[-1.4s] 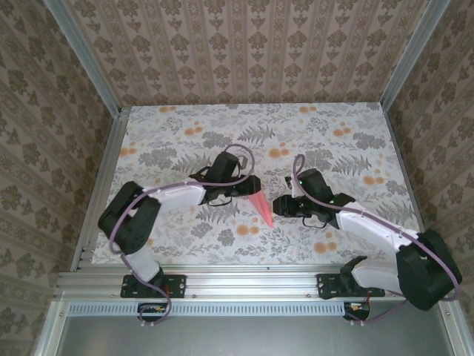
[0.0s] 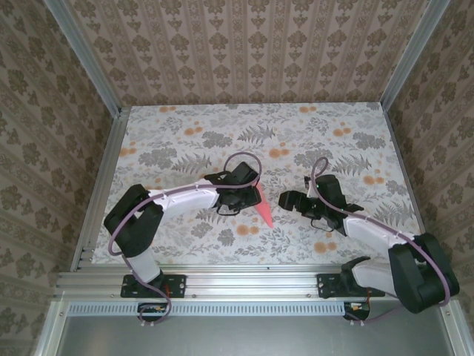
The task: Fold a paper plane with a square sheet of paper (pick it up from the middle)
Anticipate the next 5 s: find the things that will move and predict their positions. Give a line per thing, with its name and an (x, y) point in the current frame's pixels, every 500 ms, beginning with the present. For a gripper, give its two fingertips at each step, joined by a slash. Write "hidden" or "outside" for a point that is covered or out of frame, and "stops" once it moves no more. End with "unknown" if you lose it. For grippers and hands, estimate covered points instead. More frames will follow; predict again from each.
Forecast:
robot's left gripper: (244, 203)/(255, 199) (238, 206)/(241, 205) (239, 207)/(241, 206) (235, 201)/(244, 197) (235, 201)/(239, 199) (237, 205)/(238, 204) stops
robot's right gripper: (279, 200)/(295, 206) (267, 203)/(279, 207) (260, 204)/(273, 205) (258, 206)/(269, 206) (253, 210)/(261, 208) (254, 210)/(263, 208) (253, 211)/(263, 208) (253, 211)/(263, 209) (253, 211)/(263, 209) (254, 211)/(266, 207) (253, 207)/(267, 202)

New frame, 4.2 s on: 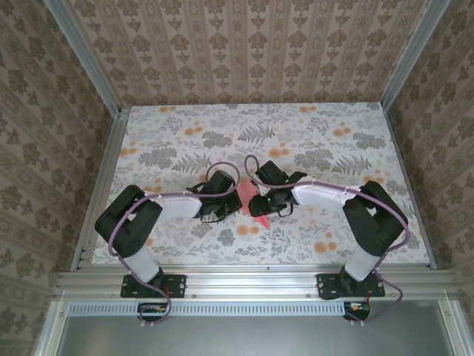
pink folded paper: (252, 201) (252, 201) (252, 201) (252, 201) (251, 203) (251, 203) (251, 203) (255, 197) (261, 190) stops
robot's left gripper: (239, 206)/(239, 205) (239, 206)/(239, 206) (239, 206)/(239, 206) (238, 205)/(238, 205) (239, 205)/(239, 205) (239, 205)/(239, 205) (239, 205)/(239, 205) (238, 201)/(241, 199) (215, 201)/(224, 197) (207, 205)/(217, 200) (204, 206)/(216, 200)
robot's right gripper: (253, 212)/(262, 209) (256, 207)/(268, 203) (250, 207)/(262, 203) (250, 204)/(260, 201) (251, 205)/(262, 202) (250, 214)/(259, 211) (253, 216)/(258, 214) (259, 213)/(260, 213) (267, 199)/(269, 199) stops

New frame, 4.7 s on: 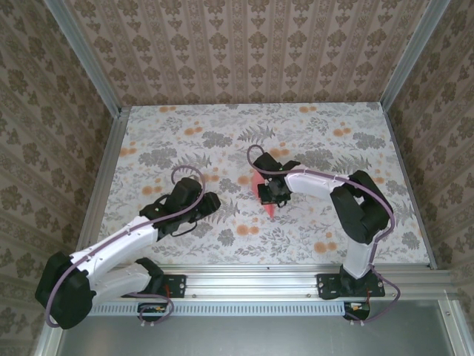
robot's left gripper: (207, 205)/(216, 201) (202, 207)/(217, 200) (198, 209)/(220, 199) (201, 205)/(223, 196) (201, 205)/(224, 196) (201, 206)/(224, 197) (202, 205)/(224, 196) (199, 201)/(222, 194) (179, 191)/(206, 185) (129, 194)/(155, 182) (117, 194)/(143, 183)
robot's right gripper: (267, 200)/(269, 200) (267, 202)/(270, 202) (269, 201)/(271, 201) (269, 201)/(272, 201) (270, 204)/(272, 204) (270, 202)/(272, 202) (270, 202)/(271, 202) (265, 194)/(275, 194) (288, 167)/(315, 166) (331, 171)/(358, 176) (325, 163)/(351, 167)

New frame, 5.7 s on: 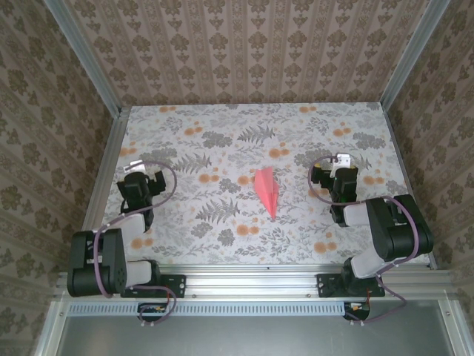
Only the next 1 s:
robot's left gripper: (128, 180)/(154, 173) (142, 172)/(168, 170) (142, 170)/(167, 169)

